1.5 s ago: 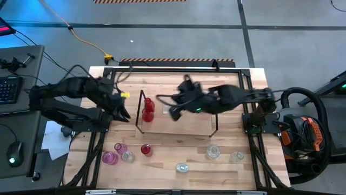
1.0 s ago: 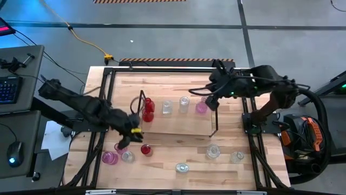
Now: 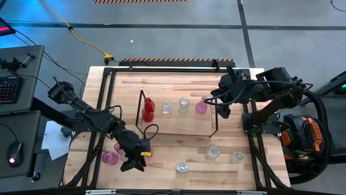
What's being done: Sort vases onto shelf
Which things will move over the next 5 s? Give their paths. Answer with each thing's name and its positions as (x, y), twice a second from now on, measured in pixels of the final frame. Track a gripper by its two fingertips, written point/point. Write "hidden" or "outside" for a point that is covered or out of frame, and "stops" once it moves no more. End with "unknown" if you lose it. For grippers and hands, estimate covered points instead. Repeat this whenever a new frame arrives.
robot's left gripper: (145, 168)/(143, 172) (147, 163)/(144, 172) (148, 162)/(145, 170) (139, 155)/(135, 164) (143, 151)/(139, 161) (146, 149)/(142, 159) (143, 148)/(139, 157) (143, 149)/(140, 157) (145, 145)/(144, 149) (144, 147)/(144, 148) (144, 149)/(144, 150)

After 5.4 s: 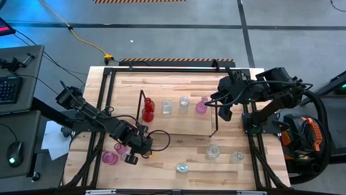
red glass vase: (146, 150) hidden hidden hidden hidden hidden hidden (150, 125) stops
robot's left gripper: (144, 148)/(144, 149) (144, 144)/(143, 146) (144, 134)/(144, 136) (145, 126)/(144, 127) (145, 124)/(145, 125) (146, 122)/(146, 124) (146, 123)/(146, 124) (146, 122)/(146, 124) (144, 119)/(144, 123) (144, 118)/(144, 122) (144, 116)/(144, 120)

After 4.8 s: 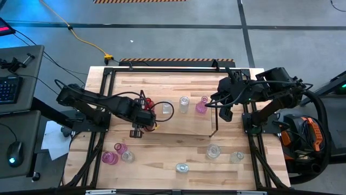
robot's left gripper: (144, 118)/(143, 121) (146, 115)/(146, 119) (141, 130)/(140, 134) (138, 133)/(139, 137) (137, 133)/(138, 137) (145, 139)/(146, 142) (148, 137)/(149, 140) (149, 133)/(151, 135) (148, 131)/(150, 133) (148, 128)/(150, 130) (148, 131)/(150, 133)

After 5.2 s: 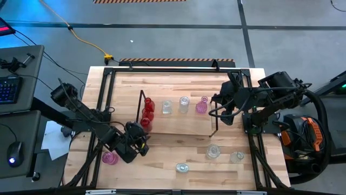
robot's left gripper: (149, 134)/(150, 137) (148, 123)/(149, 126) (130, 102)/(131, 106) (123, 103)/(123, 107) (120, 106)/(119, 110) (119, 103)/(118, 107) (115, 100)/(115, 104) (114, 120)/(113, 124) (127, 134)/(126, 137) (128, 145)/(128, 152) (127, 150)/(127, 157)
robot's right gripper: (212, 99)/(212, 99) (210, 102)/(210, 102) (192, 122)/(192, 122) (201, 136)/(201, 136) (197, 144)/(197, 144) (187, 155)/(187, 155) (181, 154)/(181, 154) (167, 131)/(167, 131) (186, 105)/(186, 105) (200, 110)/(200, 110) (202, 117)/(202, 117)

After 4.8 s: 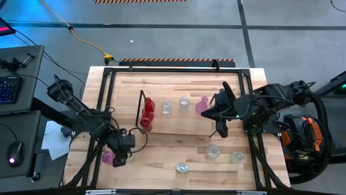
clear glass vase: (128, 157) (128, 157) (128, 157) (128, 157) (129, 157) (129, 157) (131, 158) (133, 162) (137, 165) (147, 158) (163, 143)
robot's left gripper: (127, 150)/(127, 157) (125, 148)/(125, 155) (125, 148)/(125, 155) (126, 150)/(127, 157) (128, 151)/(128, 158) (129, 150)/(130, 157) (131, 153)/(131, 159) (130, 156)/(130, 157) (131, 157)/(131, 158) (142, 152)/(142, 153) (162, 134)/(162, 135)

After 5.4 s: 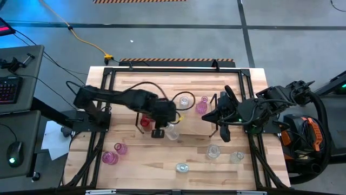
clear glass vase: (171, 131) (171, 125) (169, 120) (168, 121) (168, 121) (167, 120) (167, 119) (167, 118) (167, 118) stops
robot's left gripper: (168, 123)/(168, 124) (170, 116)/(170, 117) (165, 115)/(165, 116) (167, 115)/(167, 116) (166, 114)/(166, 115) (167, 114)/(166, 116) (167, 113)/(166, 116) (167, 111)/(167, 114) (167, 108)/(167, 111) (166, 106)/(166, 109) (165, 105)/(164, 108)
robot's right gripper: (202, 119)/(202, 119) (212, 130)/(212, 130) (214, 132)/(214, 132) (214, 132)/(214, 132) (214, 132)/(214, 132) (213, 132)/(213, 132) (213, 132)/(213, 132) (213, 133)/(213, 133) (215, 135)/(215, 135) stops

